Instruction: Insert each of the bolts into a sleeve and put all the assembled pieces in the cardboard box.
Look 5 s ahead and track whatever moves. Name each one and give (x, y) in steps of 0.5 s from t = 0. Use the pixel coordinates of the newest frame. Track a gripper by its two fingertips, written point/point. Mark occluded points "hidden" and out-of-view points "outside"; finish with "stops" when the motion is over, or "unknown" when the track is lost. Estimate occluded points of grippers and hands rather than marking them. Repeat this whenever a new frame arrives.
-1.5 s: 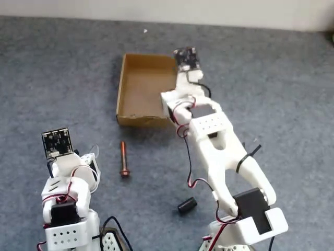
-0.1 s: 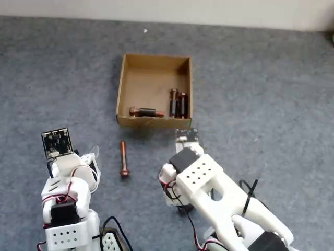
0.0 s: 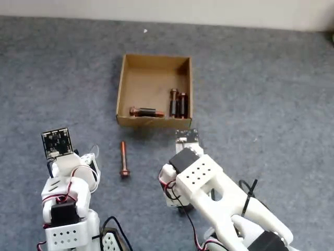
black sleeve: (187, 205) (183, 208) (179, 210) (178, 199) (178, 186) (178, 187) hidden hidden hidden hidden hidden
left gripper: (76, 151)/(96, 145) (76, 151)/(96, 145) (76, 152)/(96, 146) (76, 152)/(96, 146) (76, 152)/(96, 146) (76, 152)/(96, 146) (76, 152)/(96, 146) (76, 152)/(96, 146) (76, 151)/(96, 146) (80, 150)/(101, 149) (91, 150)/(113, 153)
right gripper: (181, 203)/(196, 200) (177, 206)/(191, 203) (174, 209)/(186, 206) (175, 199)/(186, 195) (176, 188)/(188, 181) (178, 191)/(187, 182) (180, 194)/(185, 184) (180, 188)/(185, 179) (185, 176)/(193, 171) (200, 164)/(210, 163) (209, 160)/(219, 160)

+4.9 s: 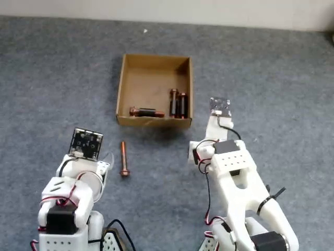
copper bolt: (124, 159) (122, 159) (120, 159) (116, 157) (111, 153) (112, 151) (114, 151) stops
left gripper: (89, 150)/(111, 153) (97, 152)/(117, 156) (104, 154)/(122, 158) (107, 155)/(123, 157) (105, 154)/(117, 150) (105, 154)/(114, 144) (105, 155)/(114, 144) (106, 150)/(114, 148) (106, 143)/(114, 154) (108, 142)/(114, 156) (115, 147)/(116, 154)

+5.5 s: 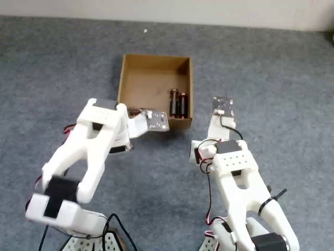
copper bolt: (117, 146) hidden hidden hidden (152, 113) (164, 120) (164, 124) (165, 128) (167, 130) (174, 126) (175, 122)
black sleeve: hidden hidden hidden hidden (175, 149) (173, 150) (173, 152) (172, 153) (173, 154) (179, 147) (181, 144)
left gripper: (115, 143)/(116, 150) (109, 130)/(114, 134) (122, 124)/(129, 126) (136, 117)/(143, 118) (149, 110)/(157, 110) (161, 117)/(170, 118) (161, 120)/(170, 121) (162, 124)/(170, 125) (163, 126)/(172, 127) (169, 134)/(180, 134) (167, 143)/(191, 148)
right gripper: (210, 159)/(220, 160) (201, 145)/(211, 146) (190, 147)/(201, 147) (180, 149)/(190, 147) (169, 151)/(180, 147) (167, 153)/(178, 148) (167, 154)/(177, 148) (167, 157)/(176, 150) (167, 157)/(177, 150) (173, 148)/(184, 143) (175, 145)/(186, 141)

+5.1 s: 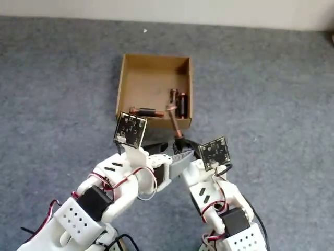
copper bolt: (175, 121) (175, 116) (176, 114) (161, 113) (142, 125) (145, 143) (154, 142) (176, 114) (170, 102) (164, 94) (160, 104)
black sleeve: (181, 144) (182, 141) (182, 139) (171, 141) (153, 152) (149, 155) (154, 146) (175, 118) (169, 105) (164, 97) (161, 106)
left gripper: (166, 145)/(193, 151) (155, 129)/(171, 128) (130, 115)/(154, 114) (120, 110)/(146, 109) (108, 99)/(134, 95) (114, 110)/(141, 109) (98, 111)/(125, 106) (88, 122)/(113, 113) (89, 124)/(113, 115) stops
right gripper: (175, 145)/(186, 141) (175, 142)/(187, 136) (176, 140)/(188, 135) (163, 140)/(176, 134) (145, 152)/(157, 144) (140, 154)/(153, 145) (145, 144)/(159, 135) (168, 115)/(183, 110) (163, 104)/(177, 100) (159, 93)/(172, 90) (165, 97)/(177, 93)

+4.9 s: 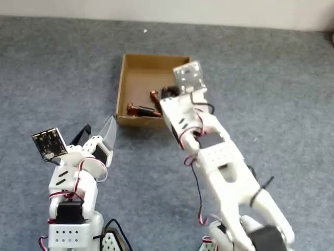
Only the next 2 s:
left gripper: (89, 125)/(113, 116) (89, 125)/(113, 116) (95, 125)/(121, 122) (98, 142)/(126, 142) (99, 165)/(125, 167)
right gripper: (162, 90)/(177, 87) (174, 121)/(179, 118) (187, 130)/(190, 127) (192, 153)/(195, 150) (196, 172)/(199, 169)

